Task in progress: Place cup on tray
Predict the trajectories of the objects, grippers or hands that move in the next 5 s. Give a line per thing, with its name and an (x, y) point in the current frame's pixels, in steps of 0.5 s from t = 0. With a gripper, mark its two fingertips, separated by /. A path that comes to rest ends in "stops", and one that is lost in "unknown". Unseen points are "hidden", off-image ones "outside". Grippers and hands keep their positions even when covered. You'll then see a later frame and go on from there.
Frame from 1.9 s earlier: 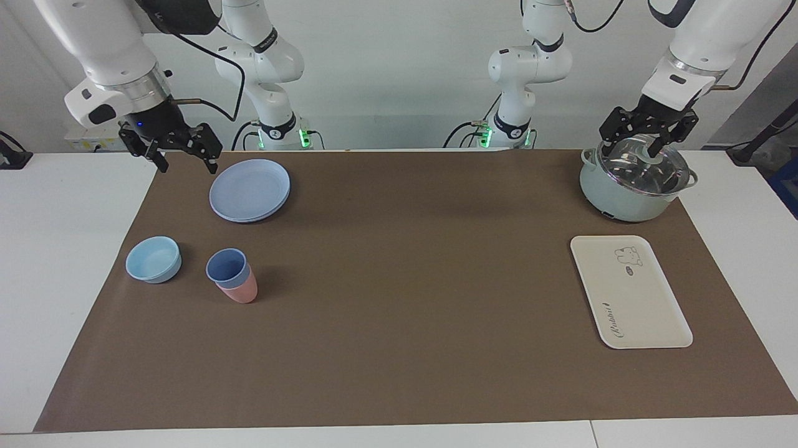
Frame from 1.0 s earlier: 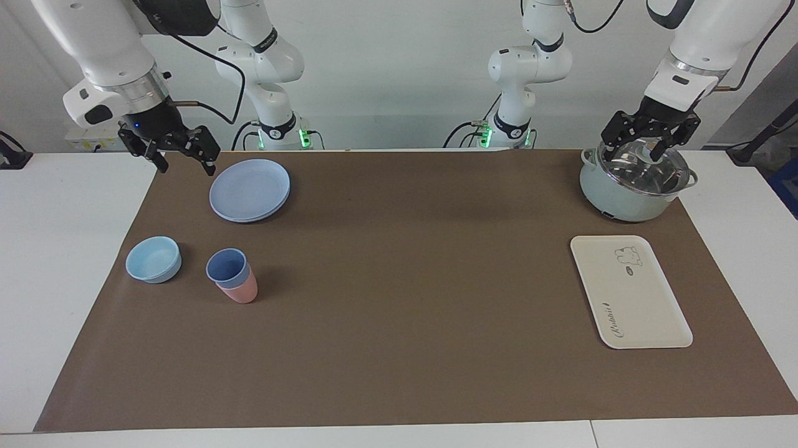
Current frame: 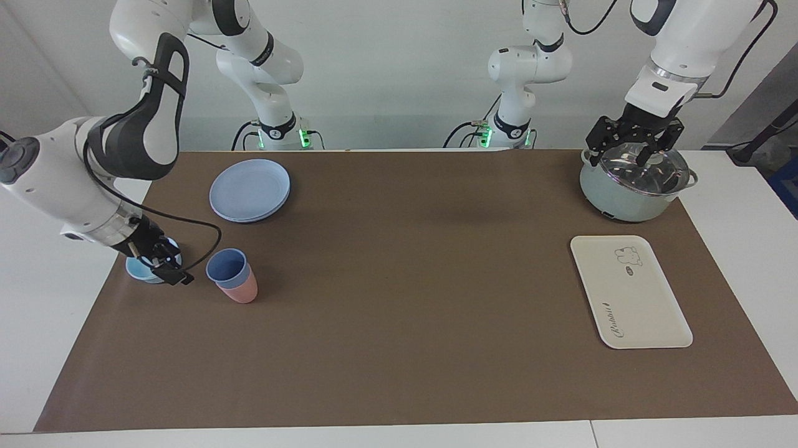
blue cup: (231, 273) (231, 273) (231, 273) (232, 272) (241, 269) (279, 257) (354, 234) (402, 217) stops
pink cup: (236, 281) (236, 281) (236, 281) (238, 281) (247, 279) (283, 268) (353, 247) (398, 233) stops
robot's left gripper: (596, 163)/(639, 163) (601, 163)/(644, 162) (601, 162)/(644, 161) (596, 156)/(639, 156) (599, 151)/(643, 153) (599, 152)/(642, 152) (543, 168)/(580, 161) (435, 174)/(467, 169) (421, 185)/(451, 181) (416, 208)/(443, 204) (418, 211)/(433, 208)
robot's right gripper: (177, 256)/(189, 281) (200, 280)/(206, 309) (221, 279)/(224, 308) (234, 274)/(235, 303) (244, 268)/(244, 297) (280, 259)/(282, 285) (351, 236)/(356, 264) (400, 219)/(408, 244) stops

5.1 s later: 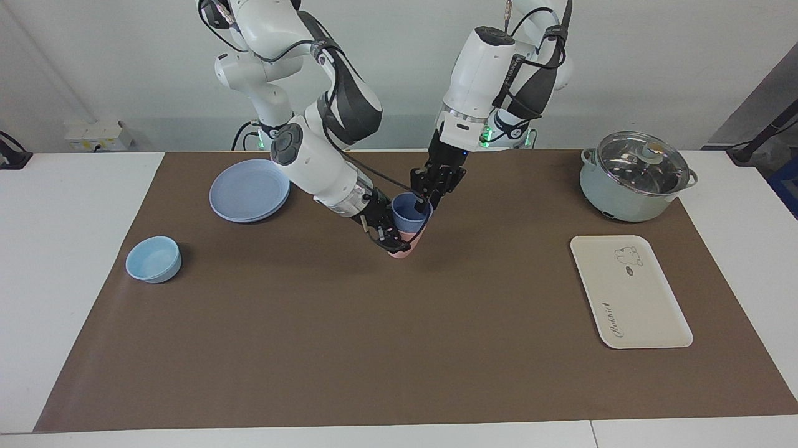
blue cup: (408, 218) (409, 217) (432, 204) (456, 190) (496, 187) (602, 227) (641, 261) (625, 267) stops
pink cup: (403, 236) (401, 238) (368, 251) (335, 264) (299, 274) (250, 276) (229, 276) stops
robot's left gripper: (418, 210)/(431, 208) (421, 209)/(426, 207) (423, 205)/(424, 205) (436, 158)/(437, 158) (521, 172)/(522, 171) (651, 207)/(652, 207) (655, 255)/(656, 255) (647, 257)/(648, 257) (644, 257)/(655, 257) (643, 245)/(677, 247) (593, 203)/(633, 204)
robot's right gripper: (400, 223)/(407, 248) (399, 225)/(406, 250) (398, 226)/(404, 251) (377, 239)/(380, 266) (298, 267)/(287, 296) (251, 267)/(237, 295) (242, 267)/(229, 294) (243, 264)/(230, 293) (236, 263)/(220, 294) (215, 250)/(209, 278) (225, 226)/(247, 241)

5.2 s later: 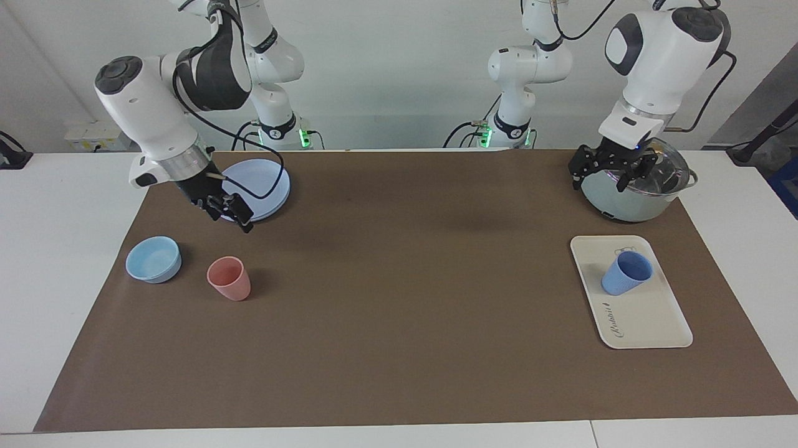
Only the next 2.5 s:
robot's left gripper: (577, 186)/(618, 187) (581, 145)/(625, 146) (596, 154)/(639, 154) stops
robot's right gripper: (218, 218)/(248, 229) (174, 193)/(217, 198) (162, 169)/(209, 172) (175, 168)/(220, 170) stops

